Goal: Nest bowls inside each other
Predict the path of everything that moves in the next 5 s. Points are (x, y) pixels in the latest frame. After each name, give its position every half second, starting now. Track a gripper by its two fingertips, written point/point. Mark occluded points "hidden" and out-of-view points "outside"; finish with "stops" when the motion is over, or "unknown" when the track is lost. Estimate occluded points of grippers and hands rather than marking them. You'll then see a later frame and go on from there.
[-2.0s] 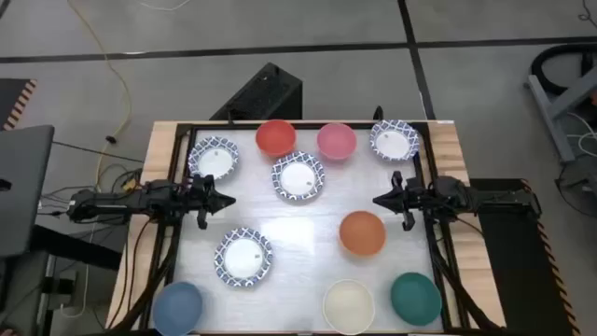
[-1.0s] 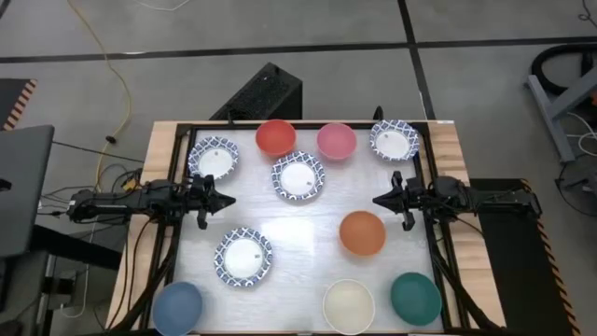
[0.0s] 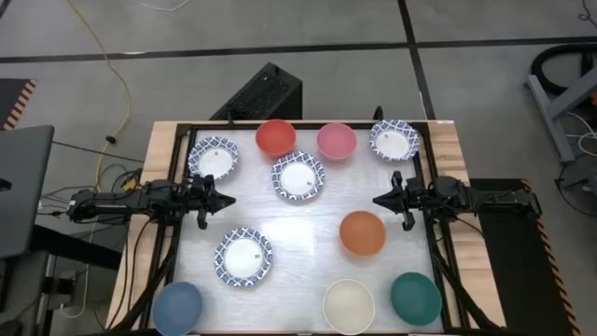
robot's left gripper: (236, 202)/(236, 202) (236, 200)/(236, 200) (234, 191)/(234, 191) (218, 166)/(216, 168) (231, 156)/(230, 160) (229, 143)/(232, 150) (230, 151)/(233, 156) (247, 179)/(252, 184) (260, 190)/(268, 193) (279, 181)/(286, 182) (272, 179)/(282, 182)
robot's right gripper: (373, 203)/(373, 201) (373, 203)/(373, 201) (373, 203)/(373, 201) (374, 200)/(374, 199) (377, 178)/(376, 178) (393, 158)/(392, 158) (404, 147)/(405, 146) (387, 146)/(388, 144) (390, 153)/(394, 150) stops

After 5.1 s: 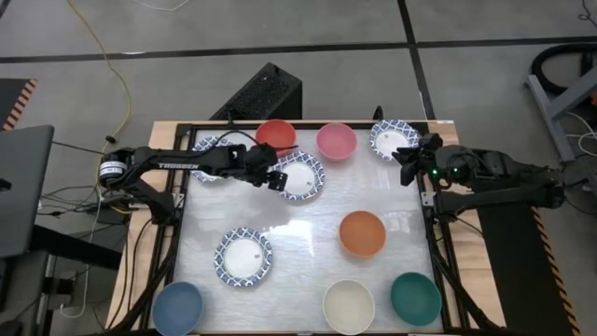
blue patterned paper bowl: (298, 176) (298, 176) (298, 176) (298, 176) (298, 176) (299, 178) (302, 181) (304, 184) (317, 180) (326, 176) (331, 174)
robot's left gripper: (269, 180)/(280, 183) (267, 180)/(279, 183) (269, 180)/(281, 183) (270, 180)/(281, 183) (270, 184)/(282, 185) (272, 185)/(283, 185) (275, 187)/(286, 187) (286, 191)/(288, 190) (301, 187)/(301, 187) (312, 182)/(312, 182) (312, 176)/(312, 176)
robot's right gripper: (389, 155)/(394, 150) (389, 155)/(394, 150) (393, 153)/(400, 149) (385, 156)/(392, 152) (387, 154)/(394, 150) (387, 154)/(394, 150) (386, 153)/(394, 150) (386, 153)/(393, 150) (381, 158)/(388, 156) (364, 155)/(376, 151) (363, 153)/(374, 149)

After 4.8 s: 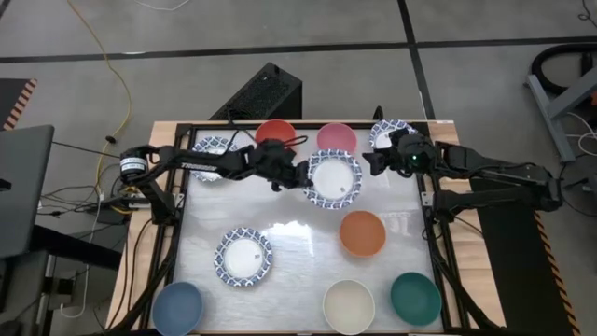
blue patterned paper bowl: (332, 178) (330, 167) (330, 160) (331, 160) (332, 161) (356, 137) (381, 114) (387, 123) (394, 133) stops
robot's left gripper: (313, 183)/(313, 183) (310, 164)/(310, 164) (310, 162)/(310, 162) (309, 160)/(310, 160) (305, 160)/(314, 161) (307, 160)/(316, 161) (306, 154)/(314, 155) stops
robot's right gripper: (363, 154)/(374, 150) (356, 157)/(365, 151) (348, 162)/(358, 156) (350, 158)/(350, 158) (352, 157)/(352, 157) (366, 139)/(366, 139) (397, 124)/(397, 124) (409, 136)/(409, 136) (406, 142)/(406, 142) (408, 146)/(409, 146) (406, 148)/(406, 148)

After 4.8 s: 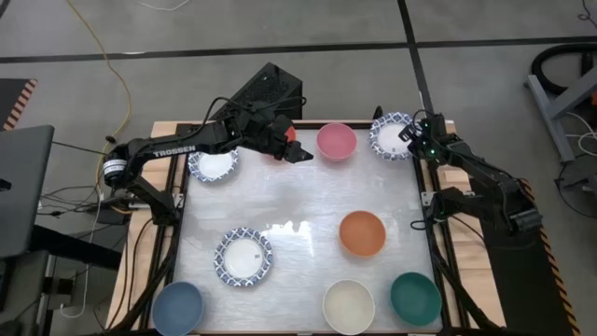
robot's left gripper: (306, 154)/(313, 157) (305, 154)/(313, 157) (305, 154)/(313, 157) (306, 154)/(313, 157) (306, 155)/(313, 158) (306, 155)/(313, 158) (303, 148)/(309, 152) (299, 144)/(306, 148) (297, 145)/(304, 150) (262, 147)/(272, 156) (236, 153)/(245, 166)
robot's right gripper: (406, 147)/(407, 147) (406, 147)/(407, 149) (403, 144)/(410, 151) (404, 141)/(413, 150) (405, 142)/(414, 151) (412, 145)/(420, 154) (400, 136)/(409, 143) (400, 148)/(411, 154) (397, 149)/(408, 155) (393, 133)/(401, 139) (394, 136)/(402, 142)

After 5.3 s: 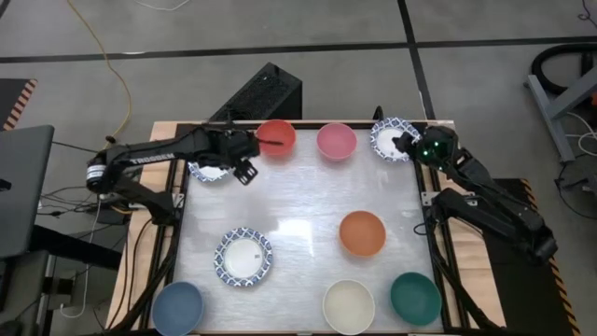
robot's left gripper: (233, 151)/(244, 162) (218, 136)/(230, 144) (206, 129)/(218, 137) (206, 132)/(218, 140) (207, 133)/(218, 140) (205, 132)/(216, 140) (206, 131)/(216, 139) (203, 136)/(213, 144) (206, 139)/(214, 146) (206, 137)/(213, 144) (207, 142)/(216, 150)

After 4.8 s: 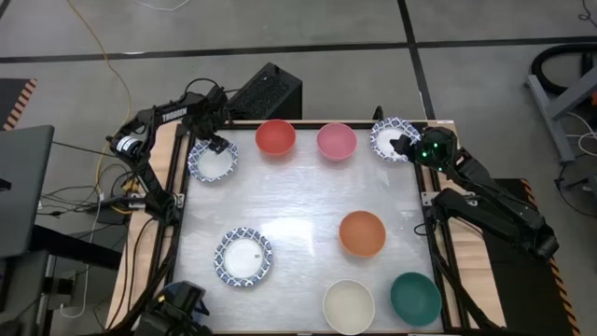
blue patterned paper bowl: (214, 160) (216, 163) (218, 164) (225, 163) (234, 156) (255, 149) (279, 143) (304, 137) (304, 129) stops
robot's left gripper: (204, 140)/(214, 149) (209, 144)/(214, 149) (211, 147)/(212, 147) (215, 149)/(215, 149) (225, 138)/(225, 138) (248, 131)/(248, 131) (278, 131)/(278, 131) (287, 126)/(287, 126) stops
robot's right gripper: (388, 141)/(396, 145) (388, 140)/(396, 145) (388, 139)/(396, 144) (388, 137)/(395, 141) (387, 139)/(395, 144) (382, 140)/(388, 144) (378, 141)/(384, 145) (358, 138)/(365, 139) (344, 128)/(352, 128) (329, 133)/(338, 131) (327, 132)/(336, 131)

